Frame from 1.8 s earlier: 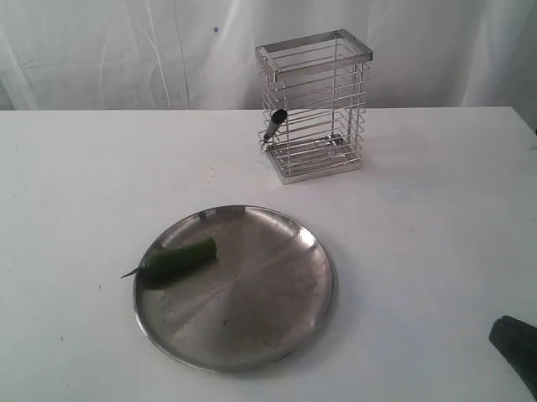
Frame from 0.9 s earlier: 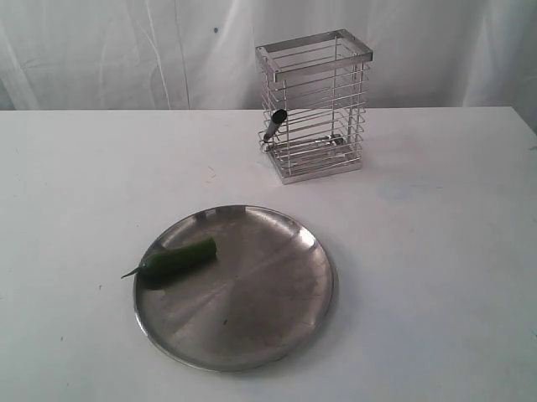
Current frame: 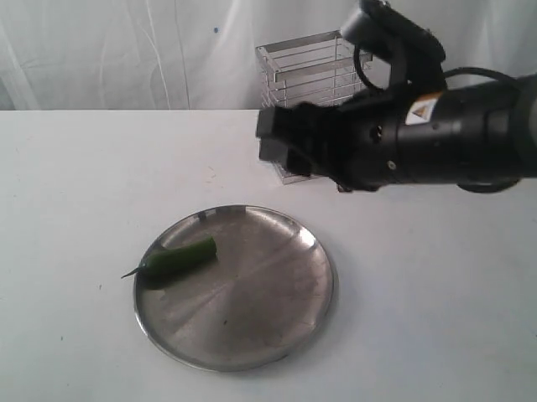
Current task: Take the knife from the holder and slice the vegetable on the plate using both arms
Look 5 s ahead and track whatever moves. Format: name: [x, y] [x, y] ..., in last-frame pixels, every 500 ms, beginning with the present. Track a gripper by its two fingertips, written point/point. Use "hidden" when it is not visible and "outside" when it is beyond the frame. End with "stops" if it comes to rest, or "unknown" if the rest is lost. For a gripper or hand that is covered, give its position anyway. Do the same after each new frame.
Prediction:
black knife: hidden [274, 126] [274, 126] [272, 124] [263, 124] [255, 117] [257, 81] [286, 72] [351, 101] [377, 115] [279, 75]
wire knife holder: [314, 107] [314, 107] [314, 107] [313, 107] [285, 105] [263, 104] stops
robot's left gripper: outside outside outside outside outside outside outside outside outside outside [39, 232]/[40, 234]
robot's right gripper: [257, 146]/[302, 160] [250, 91]/[284, 117] [258, 107]/[286, 130] [258, 118]/[275, 131] [264, 124]/[276, 130] [252, 104]/[266, 105] [252, 52]/[267, 51] [288, 38]/[305, 35] [506, 98]/[523, 94] [507, 98]/[518, 90] outside

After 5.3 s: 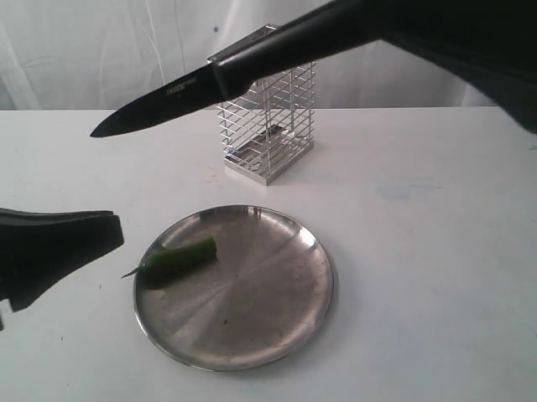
black knife: [252, 65] [231, 86] [201, 74] [188, 97] [192, 109] [221, 115] [249, 157] [266, 183] [263, 186] [263, 186] [284, 244]
green cucumber: [176, 259] [176, 259] [176, 259] [176, 259] [176, 259] [176, 259] [176, 259] [176, 259] [177, 259] [179, 260] [190, 282]
robot's left gripper: [119, 224]/[126, 226] [152, 148]/[161, 148] [172, 163]/[181, 165] [172, 121]/[182, 122] [186, 131]/[195, 132] [184, 174]/[193, 179] [166, 231]/[188, 271] [173, 234]/[196, 274] [182, 239]/[202, 277] [185, 249]/[199, 268] [192, 279]/[214, 289]
robot's right gripper: outside [267, 41]/[283, 39] [230, 29]/[247, 28] [231, 132]/[245, 126] [234, 183]/[247, 174] [259, 178]/[273, 173] [290, 247]/[305, 243] [294, 240]/[308, 237] [293, 242]/[308, 238] [293, 242]/[308, 239] [322, 299]/[336, 291]

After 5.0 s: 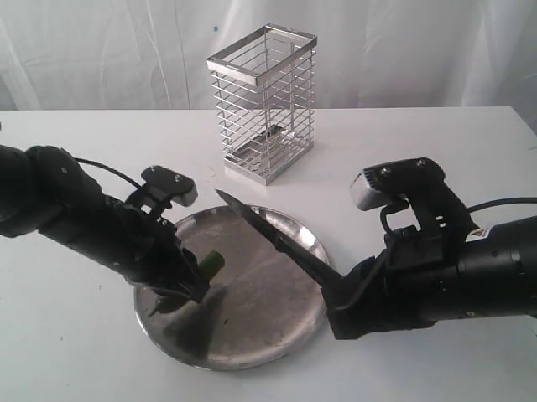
black knife: [284, 244] [289, 272] [287, 283] [284, 289] [282, 294] [279, 296] [277, 296] stops
green cucumber: [190, 282] [203, 300] stops
robot's left gripper: [192, 279]/[214, 289] [199, 285]/[234, 297] [186, 237]/[221, 248] [185, 234]/[221, 245] [185, 234]/[221, 245] [183, 236]/[219, 247] [183, 236]/[219, 247] [183, 236]/[219, 247] [184, 237]/[219, 248] [201, 239]/[206, 240] [223, 241]/[227, 242]
robot's right gripper: [322, 299]/[336, 291] [332, 326]/[345, 317] [326, 342]/[339, 332] [321, 355]/[333, 344] [319, 345]/[332, 335] [319, 346]/[332, 337] [319, 347]/[332, 337] [311, 348]/[324, 337] stops

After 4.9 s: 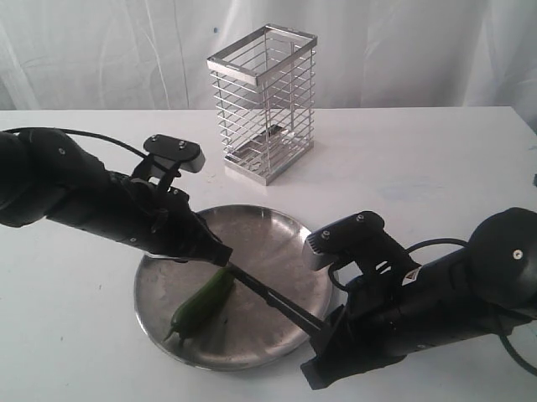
black knife: [274, 298] [274, 298] [274, 298] [274, 299] [276, 301] [276, 304] [276, 305] [275, 306] [274, 309] [273, 308] [268, 302]
robot's left gripper: [219, 245]/[223, 246] [227, 254]/[230, 255] [240, 258]/[243, 259] [240, 256]/[244, 257] [237, 257]/[240, 258] [233, 228]/[236, 229] [229, 251]/[233, 252] [226, 253]/[229, 254] [222, 256]/[225, 257] [222, 257]/[226, 258] [223, 258]/[236, 264]
robot's right gripper: [313, 351]/[326, 341] [313, 351]/[326, 341] [313, 351]/[326, 341] [313, 351]/[326, 341] [313, 352]/[326, 342] [314, 361]/[327, 351] [314, 362]/[327, 352] [315, 361]/[328, 351] [313, 370]/[326, 360] [310, 369]/[323, 360] [306, 361]/[319, 351]

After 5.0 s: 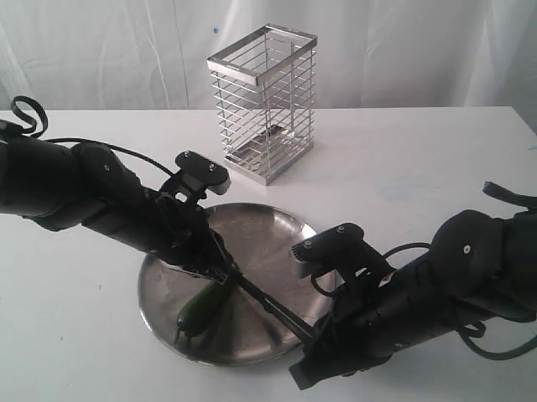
black knife: [268, 302] [259, 298] [257, 297] [257, 297] [257, 297] [257, 297] [257, 297] [256, 301] [258, 302] [266, 292] [257, 278]
green cucumber: [206, 302] [206, 301] [206, 301] [206, 301] [206, 301] [206, 301] [205, 300] [196, 300] [189, 300] stops
small cucumber slice: hidden hidden hidden hidden hidden hidden hidden hidden [227, 271] [238, 272] [238, 271]
robot's left gripper: [223, 258]/[236, 264] [218, 265]/[231, 272] [210, 230]/[224, 236] [207, 233]/[221, 239] [210, 239]/[223, 245] [209, 246]/[222, 252] [211, 241]/[225, 248] [197, 278]/[221, 294] [194, 280]/[218, 296] [195, 265]/[220, 281] [198, 250]/[223, 267]
robot's right gripper: [306, 361]/[319, 351] [295, 353]/[308, 344] [292, 354]/[304, 345] [292, 354]/[305, 345] [292, 355]/[304, 346] [292, 355]/[304, 346] [291, 357]/[303, 348] [291, 357]/[303, 348] [291, 368]/[303, 359] [300, 353]/[313, 344] [296, 354]/[309, 345]

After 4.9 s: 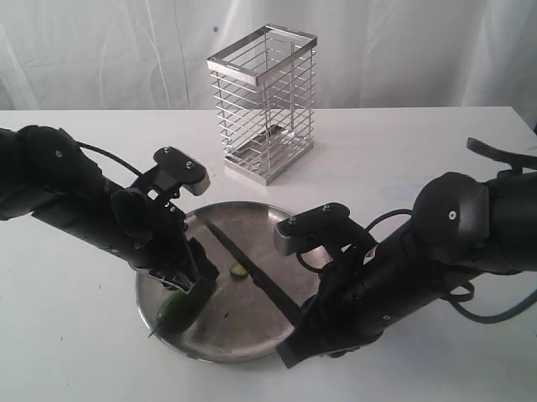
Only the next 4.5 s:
black knife: [258, 276] [252, 282] [237, 291] stops
robot's left gripper: [199, 259]/[223, 276] [188, 224]/[214, 242] [187, 226]/[214, 242] [187, 227]/[214, 244] [187, 227]/[214, 244] [181, 238]/[208, 254] [192, 249]/[206, 256] [204, 242]/[218, 249] stops
robot's right gripper: [295, 348]/[308, 339] [296, 359]/[309, 349] [282, 359]/[294, 348] [283, 352]/[294, 341] [281, 350]/[293, 339] [281, 352]/[293, 341] [281, 352]/[293, 341] [281, 353]/[293, 342] stops

